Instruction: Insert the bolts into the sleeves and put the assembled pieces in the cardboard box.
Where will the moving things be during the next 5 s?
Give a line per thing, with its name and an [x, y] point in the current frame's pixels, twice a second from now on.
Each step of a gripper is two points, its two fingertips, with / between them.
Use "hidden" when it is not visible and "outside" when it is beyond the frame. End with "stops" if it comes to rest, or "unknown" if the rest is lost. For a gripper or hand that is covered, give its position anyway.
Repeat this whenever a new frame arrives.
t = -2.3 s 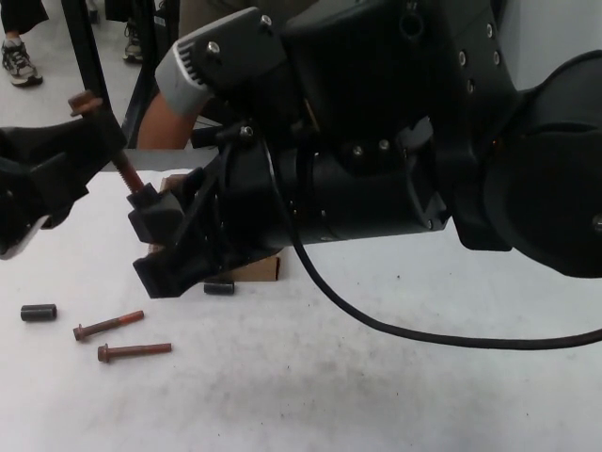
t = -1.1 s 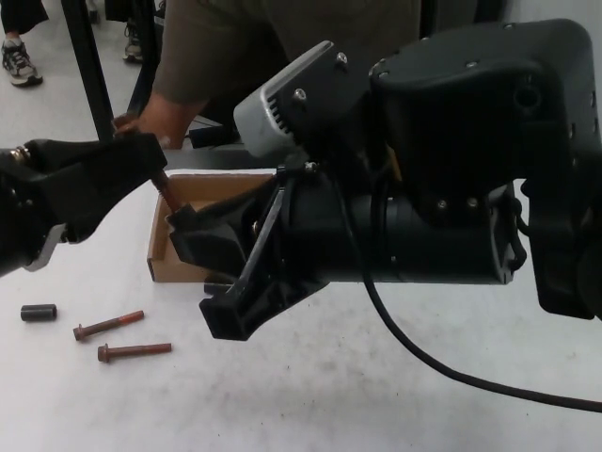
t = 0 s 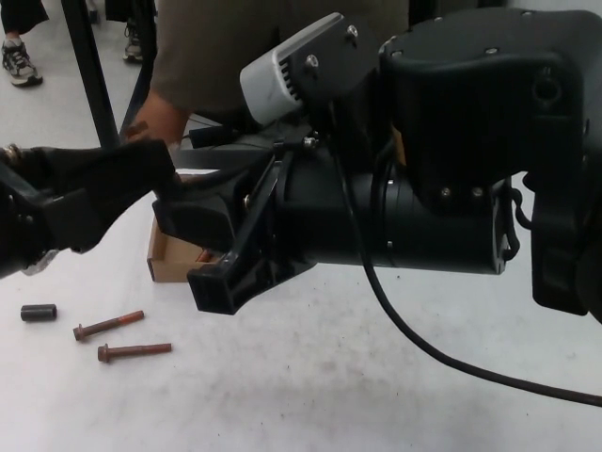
rusty bolt: [164, 175] [190, 223] [217, 228] [192, 227] [193, 224] [191, 236] [189, 245] stops
black sleeve: [181, 204] [182, 209] [212, 219] [188, 221] [190, 217] [188, 231] [188, 241] stops
left gripper: [159, 152]/[168, 167] [166, 137]/[181, 127] [110, 102]/[127, 91] [16, 282]/[27, 297] outside outside outside outside outside outside outside
right gripper: [176, 196]/[160, 216] [179, 199]/[165, 222] [211, 210]/[198, 232] [195, 213]/[182, 227] [197, 212]/[183, 222] [202, 212]/[183, 227] [242, 184]/[214, 205] [297, 147]/[261, 169] [365, 217]/[329, 252] [451, 350]/[424, 402] [367, 359]/[353, 399]

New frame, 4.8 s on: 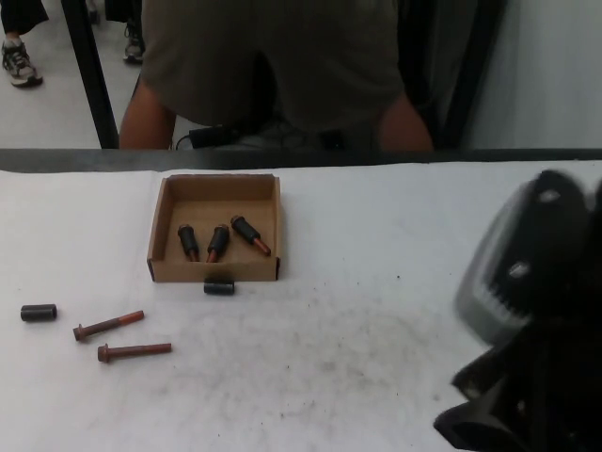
rusty bolt: [134, 351] [134, 351] [134, 351] [134, 351] [134, 351] [130, 351] [118, 350] [153, 293] [287, 310] [394, 369] [501, 428]
left gripper: outside outside outside outside outside outside outside outside [1, 278]/[66, 325] [14, 283]/[40, 332] [26, 288]/[14, 340]
right gripper: [456, 381]/[438, 427] [232, 325]/[225, 358] [118, 297]/[112, 323] [120, 319]/[115, 348] [121, 334]/[119, 359] [118, 340]/[116, 359] [107, 342]/[105, 356] [137, 285]/[133, 299] [284, 301]/[277, 317] [392, 361]/[384, 373] [500, 421]/[490, 430]

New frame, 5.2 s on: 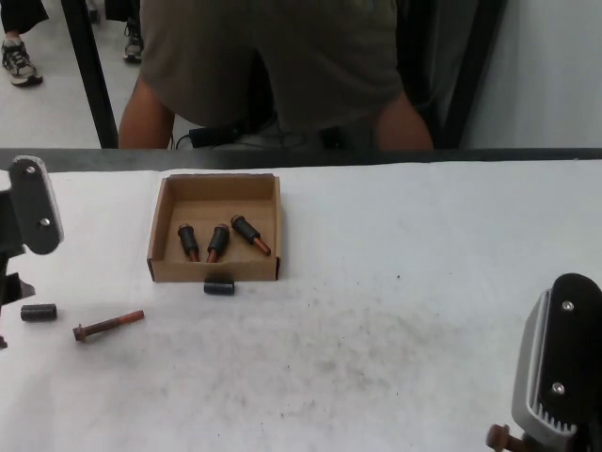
rusty bolt: [544, 450] [539, 450] [533, 450] [534, 450] [535, 450] [538, 446] [540, 442] [422, 345] [318, 214] [267, 182] [249, 165]
black sleeve: [39, 313] [39, 310] [39, 307] [40, 307] [42, 308] [52, 306] [62, 303] [96, 284] [142, 347] [170, 263] [206, 286]
left gripper: [31, 290]/[4, 343] [32, 292]/[15, 337] [33, 294]/[26, 332] [39, 296]/[37, 325] [47, 298]/[48, 319] [56, 296]/[57, 315] [65, 294]/[67, 312] [103, 265]/[110, 277] [149, 328]/[154, 339] [176, 245]/[179, 259] [215, 266]/[216, 281]
right gripper: [543, 445]/[532, 450] [538, 445]/[528, 450] [532, 445]/[523, 450] [533, 444]/[523, 450] [534, 443]/[525, 450] [535, 437]/[525, 450] [536, 432]/[525, 449] [415, 328]/[406, 345] [311, 195]/[306, 209] [260, 166]/[255, 178] [243, 148]/[238, 161]

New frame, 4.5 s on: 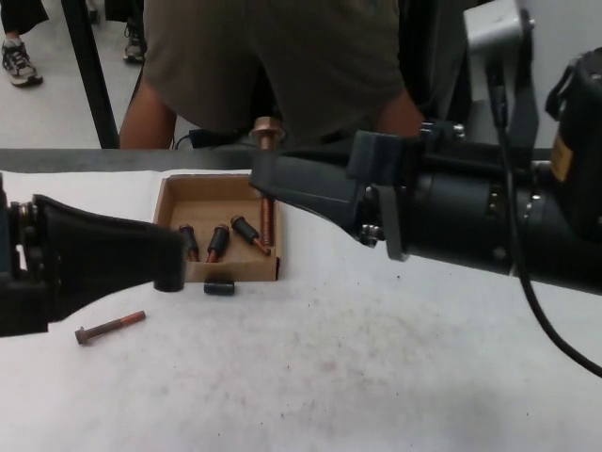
rusty bolt: [267, 182] [249, 165] [228, 176] [227, 171] [226, 163] [225, 157] [221, 158] [221, 156] [223, 162] [222, 180] [214, 189]
black sleeve: [170, 263] [206, 286] [214, 273] [217, 268] [218, 262] [220, 255] [221, 248] [221, 240] [218, 230] [216, 230] [212, 214]
left gripper: [176, 245]/[179, 259] [215, 266]/[216, 281] [223, 252]/[224, 267] [225, 248]/[226, 263] [226, 242]/[228, 256] [227, 234]/[229, 248] [229, 227]/[230, 241] [230, 219]/[231, 233] [226, 209]/[227, 223] [225, 210]/[226, 225] [221, 196]/[222, 210]
right gripper: [260, 166]/[255, 178] [243, 148]/[238, 161] [221, 157]/[216, 170] [219, 152]/[213, 164] [218, 145]/[212, 158] [216, 140]/[210, 153] [211, 140]/[205, 154] [212, 139]/[206, 153] [217, 146]/[211, 160] [218, 166]/[204, 177] [230, 176]/[191, 187]

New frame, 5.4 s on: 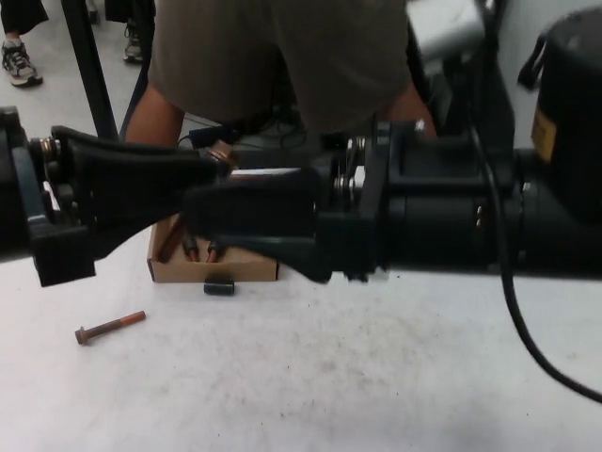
rusty bolt: [193, 202] [182, 186] [209, 174] [196, 187] [195, 217] [214, 236] stops
black sleeve: [201, 186] [193, 173] [215, 165] [201, 179] [199, 209] [215, 229] stops
left gripper: [213, 170]/[212, 184] [203, 154]/[204, 169] [223, 153]/[228, 165] [204, 170]/[206, 183] [199, 196]/[200, 208] [182, 199]/[205, 208] [135, 203]/[149, 215] [79, 226]/[86, 242] [7, 310]/[13, 325] stops
right gripper: [234, 192]/[186, 211] [248, 234]/[218, 272] [375, 318]/[353, 357] [393, 337]/[372, 379] [393, 337]/[372, 379] [394, 338]/[372, 379] [396, 341]/[374, 383] [397, 338]/[375, 381] [381, 309]/[359, 349] [307, 265]/[294, 302] [244, 236]/[237, 269]

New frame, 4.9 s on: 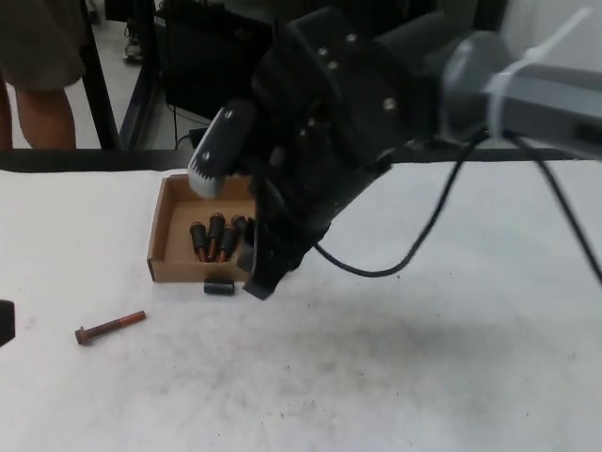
black sleeve: [219, 288] hidden hidden hidden hidden [222, 286] [226, 265] [231, 239] [236, 213] [335, 232] [423, 297]
left gripper: [6, 311]/[11, 324] [8, 299]/[13, 311] [5, 299]/[20, 316] [3, 302]/[24, 322] [3, 299]/[24, 318] [3, 292]/[24, 312] outside outside outside [87, 315]/[75, 345] [93, 306]/[97, 338]
right gripper: [248, 231]/[242, 265] [225, 260]/[220, 288] [215, 276]/[211, 303] [216, 279]/[212, 304] [218, 278]/[214, 300] [221, 277]/[218, 298] [227, 256]/[222, 276] [233, 231]/[227, 250] [239, 205]/[231, 223] [342, 225]/[334, 245] [434, 289]/[425, 313]

